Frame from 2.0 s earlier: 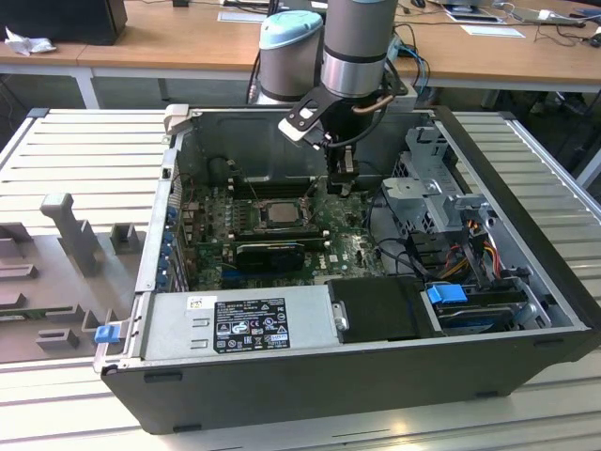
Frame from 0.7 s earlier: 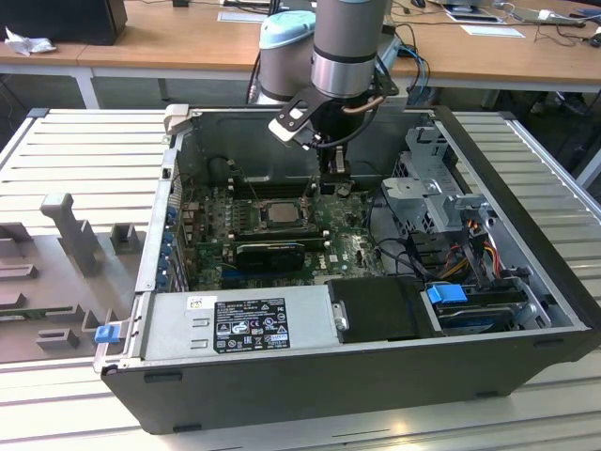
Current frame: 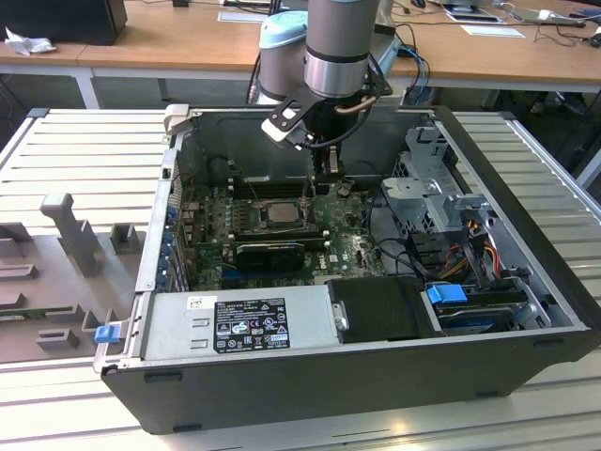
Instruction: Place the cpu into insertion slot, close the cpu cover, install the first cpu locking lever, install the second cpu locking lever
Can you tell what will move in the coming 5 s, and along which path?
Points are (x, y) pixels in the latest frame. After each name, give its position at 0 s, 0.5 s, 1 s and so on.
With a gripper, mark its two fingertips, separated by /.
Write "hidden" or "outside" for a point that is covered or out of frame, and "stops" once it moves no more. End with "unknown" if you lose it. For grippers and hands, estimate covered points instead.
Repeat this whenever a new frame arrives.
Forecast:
metal cpu cover: (305, 200) (305, 200) (304, 199) (303, 199) (299, 202) (285, 213) stops
gripper: (321, 194)/(320, 194) (318, 194)/(318, 194) (317, 194)/(317, 194) (316, 194)/(316, 194) (316, 194)/(316, 194) (314, 194)/(314, 194) (312, 194)/(312, 194) (309, 194)/(309, 194) (303, 197)/(303, 197) (292, 199)/(292, 199) (289, 199)/(289, 199)

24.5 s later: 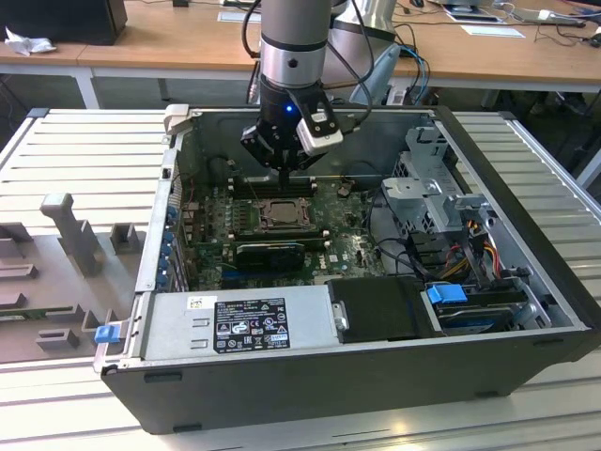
gripper: (284, 188)/(283, 188) (284, 188)/(283, 188) (283, 188)/(283, 188) (283, 188)/(283, 188) (283, 188)/(282, 188) (277, 188)/(277, 188) (264, 188)/(263, 188) (251, 188)/(251, 188) (238, 187)/(238, 187) (238, 182)/(237, 182) (251, 180)/(250, 180)

